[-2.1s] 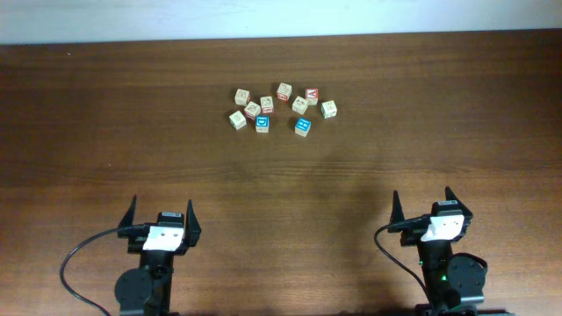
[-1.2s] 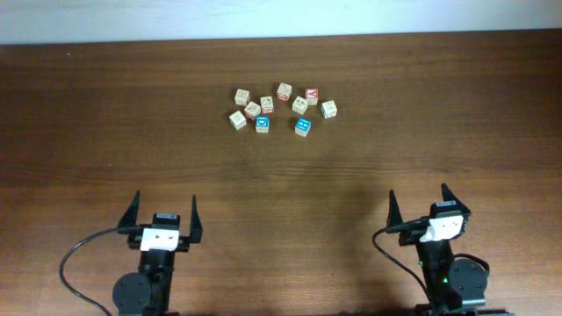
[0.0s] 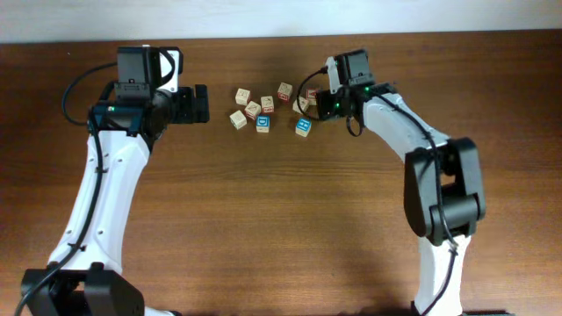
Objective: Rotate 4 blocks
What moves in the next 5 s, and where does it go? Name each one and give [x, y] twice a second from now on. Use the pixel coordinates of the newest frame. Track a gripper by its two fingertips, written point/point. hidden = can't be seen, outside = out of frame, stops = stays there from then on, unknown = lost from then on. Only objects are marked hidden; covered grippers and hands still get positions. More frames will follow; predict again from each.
cream picture block: [300, 105] [300, 105] [300, 105] hidden hidden [316, 199] [316, 185] stops
blue H block: [302, 126] [302, 126] [302, 126] [302, 126] [302, 130] [301, 134] [301, 134] [301, 134] hidden hidden [292, 189]
robot's right gripper: [318, 104]/[340, 99] [329, 169]/[336, 169] [329, 193]/[346, 192] [294, 95]/[312, 98] [298, 103]/[306, 104] [312, 194]/[320, 196] [311, 182]/[324, 183] [284, 110]/[302, 107] [300, 140]/[309, 139] [288, 188]/[297, 189] [254, 114]/[274, 113]

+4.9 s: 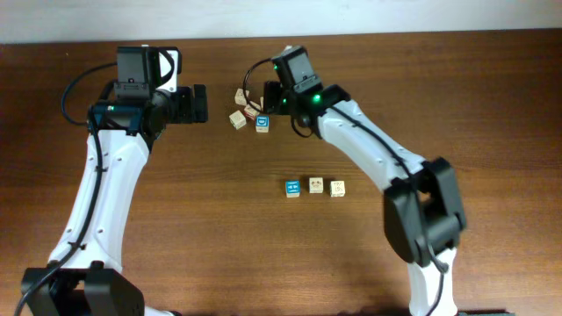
blue H block: [292, 189] [292, 189] [292, 189] hidden [297, 189] [311, 187] stops
blue D block: [262, 124] hidden [268, 193] [270, 193] [284, 190] [298, 187] stops
robot's right gripper: [270, 94]/[292, 95] [265, 127]/[275, 126] [264, 190]/[270, 189] [236, 197]/[249, 192] [261, 192]/[272, 190] [312, 147]/[327, 147] [327, 170]/[327, 170] [323, 176]/[323, 176] [339, 203]/[339, 203] [356, 177]/[356, 177] [351, 181]/[351, 181]

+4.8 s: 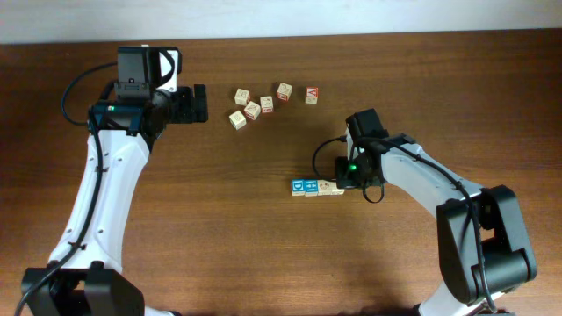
cream block with yellow face: [337, 187] [335, 187] [337, 187] [337, 187] [339, 187] [337, 185] [326, 179] [308, 169] [302, 171] stops
cream picture block: [324, 187] [322, 187] [324, 187] [324, 187] [326, 187] [324, 185] [313, 181] [301, 174] stops
blue H block: [311, 187] [309, 188] [311, 187] [311, 187] [313, 187] [311, 185] [300, 183] [294, 178] [297, 181] stops
blue D block: [298, 187] [296, 188] [298, 186] [298, 186] [299, 186] [298, 184] [288, 183] [286, 181] [294, 185] stops
robot's left gripper: [159, 99]/[204, 98] [221, 129]/[221, 129] [296, 181]/[296, 181] [290, 182]/[290, 182] [294, 184]/[294, 184] [293, 184]/[293, 184] [286, 183]/[286, 183] [281, 184]/[281, 184] [279, 173]/[279, 173] [270, 168]/[270, 168] [165, 127]/[200, 114]
robot's right gripper: [345, 180]/[345, 180] [370, 176]/[377, 178] [368, 177]/[370, 177] [369, 177]/[370, 177] [361, 185]/[361, 185] [345, 186]/[345, 186] [335, 178]/[335, 178] [315, 167]/[315, 167] [301, 170]/[301, 170] [299, 165]/[299, 165] [441, 215]/[463, 214]

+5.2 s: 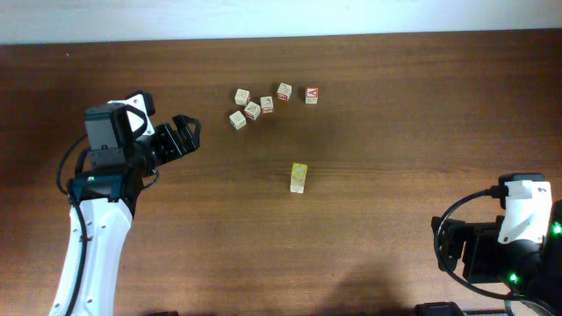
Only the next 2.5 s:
robot's left gripper: [162, 138]/[198, 123] [161, 139]/[197, 123] [162, 139]/[197, 124] [142, 158]/[185, 148] [144, 197]/[194, 201] [144, 197]/[194, 201]
robot's right gripper: [433, 222]/[492, 220] [416, 183]/[470, 181] [395, 193]/[442, 188] stops

